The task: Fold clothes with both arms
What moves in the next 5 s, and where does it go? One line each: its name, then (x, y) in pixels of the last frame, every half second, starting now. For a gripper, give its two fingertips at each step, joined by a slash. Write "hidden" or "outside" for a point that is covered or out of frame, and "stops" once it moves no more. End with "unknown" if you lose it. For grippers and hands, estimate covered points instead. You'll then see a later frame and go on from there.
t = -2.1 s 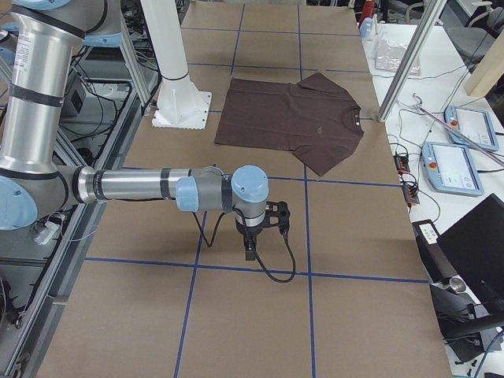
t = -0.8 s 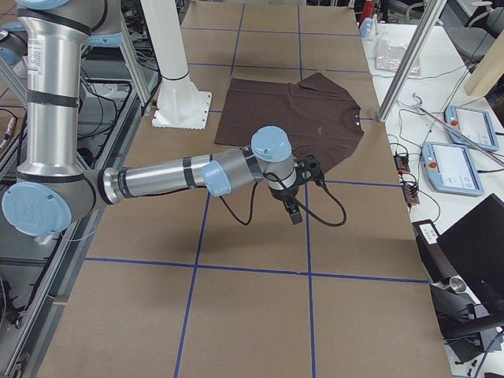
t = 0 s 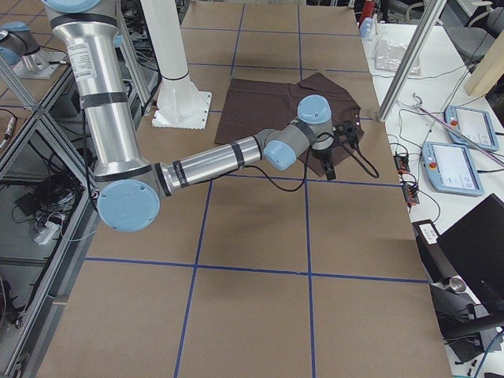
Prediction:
robot's left gripper: outside outside outside outside outside outside outside outside outside outside (319, 23)/(315, 29)
robot's right gripper: (323, 157)/(330, 178) (323, 139)/(326, 155) (322, 159)/(324, 172) (320, 162)/(323, 174) (319, 163)/(321, 174) (321, 167)/(322, 169) (328, 149)/(328, 150) (325, 128)/(325, 129) (322, 119)/(322, 125) (329, 109)/(332, 124) (337, 130)/(344, 148)

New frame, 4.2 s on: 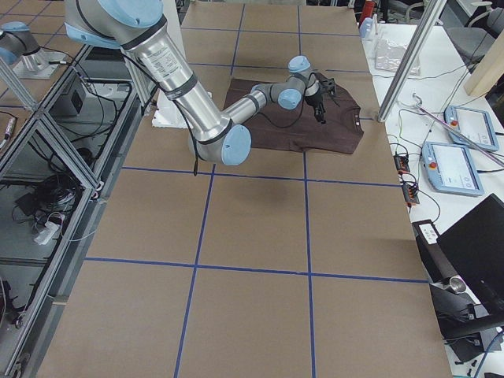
robot's left gripper: outside (315, 8)/(308, 14) (322, 37)/(320, 44) (322, 56)/(322, 61) (318, 69)/(319, 74) (317, 72)/(317, 76) (317, 72)/(317, 77) (317, 75)/(317, 75) (319, 76)/(319, 76) (321, 80)/(321, 80) (320, 88)/(320, 88)
robot's right gripper: (324, 112)/(325, 123) (333, 116)/(338, 132) (336, 143)/(345, 162) (333, 150)/(342, 169) stops

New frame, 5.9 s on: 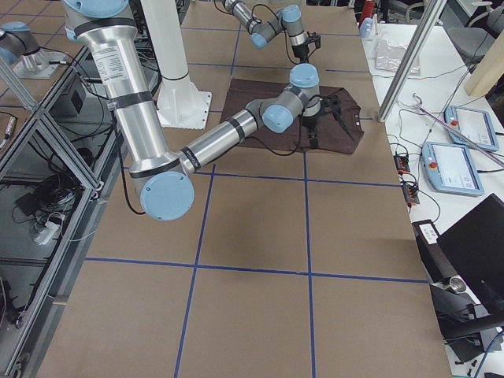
robot's left gripper: (308, 74)/(307, 82) (286, 71)/(283, 77) (253, 73)/(251, 78) (236, 77)/(235, 82) (235, 78)/(235, 83) stops
robot's right gripper: (312, 130)/(315, 149) (265, 109)/(262, 127) (232, 113)/(226, 129) (227, 114)/(221, 130) (227, 114)/(221, 130) (227, 114)/(221, 130) (226, 114)/(221, 131) (222, 120)/(217, 136) (220, 131)/(215, 143) (219, 134)/(215, 144) (218, 137)/(216, 144)

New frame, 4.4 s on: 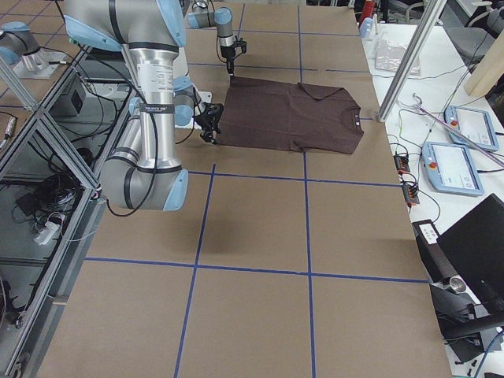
dark brown T-shirt: (288, 117) (288, 117) (288, 117) (288, 117) (288, 116) (278, 111) (269, 106) (277, 109) (283, 109) (287, 109) (289, 109)
robot's left gripper: (232, 80)/(232, 80) (232, 80)/(232, 80) (232, 80)/(232, 80) (232, 80)/(232, 80) (232, 80)/(232, 80) (224, 64)/(224, 64) (217, 41)/(217, 41) (242, 42)/(242, 43) (272, 47)/(272, 47) (294, 64)/(294, 64) (303, 74)/(303, 74)
robot's right gripper: (219, 134)/(215, 144) (219, 137)/(216, 144) (218, 139)/(216, 145) (218, 140)/(216, 145) (218, 140)/(218, 140) (215, 120)/(215, 121) (207, 101)/(207, 102) (237, 99)/(237, 99) (276, 107)/(275, 107) (300, 121)/(299, 121) (308, 137)/(308, 137)

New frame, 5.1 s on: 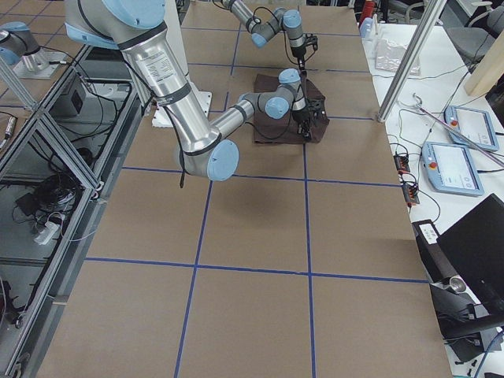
dark brown T-shirt: (289, 109) (290, 109) (290, 109) (290, 109) (290, 109) (290, 109) (293, 106) (297, 101) (302, 96) (307, 94) (313, 92)
robot's left gripper: (303, 74)/(303, 75) (304, 75)/(304, 76) (300, 65)/(298, 73) (274, 67)/(274, 72) (263, 75)/(263, 78) (260, 78)/(260, 81) (258, 80)/(258, 81) (268, 74)/(268, 74) (306, 64)/(306, 64) (335, 68)/(335, 69) (337, 63)/(337, 63)
robot's right gripper: (308, 138)/(308, 139) (309, 140)/(309, 141) (311, 126)/(309, 138) (310, 123)/(308, 137) (309, 123)/(308, 138) (309, 124)/(308, 139) (309, 125)/(307, 139) (309, 125)/(307, 139) (309, 124)/(307, 139) (308, 120)/(306, 135) (303, 118)/(301, 132)

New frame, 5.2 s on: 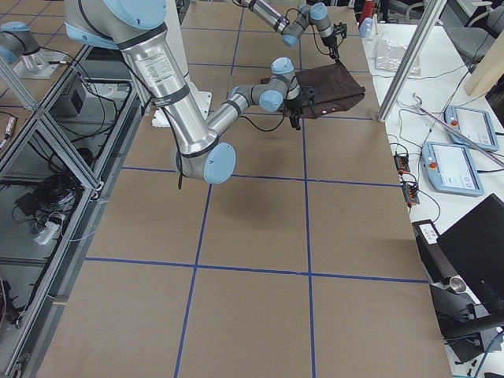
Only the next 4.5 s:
dark brown T-shirt: (316, 91) (316, 91) (316, 91) (316, 91) (316, 91) (316, 91) (316, 91) (315, 91) (312, 92) (296, 107)
robot's left gripper: (336, 60)/(336, 62) (328, 53)/(326, 61) stops
robot's right gripper: (301, 115)/(299, 130) (307, 105)/(304, 116) (306, 106)/(304, 113) (305, 110)/(303, 116) (305, 111)/(303, 116) (304, 112)/(302, 117) (303, 113)/(302, 117) (303, 113)/(303, 113) (298, 111)/(298, 111) (268, 123)/(268, 123)

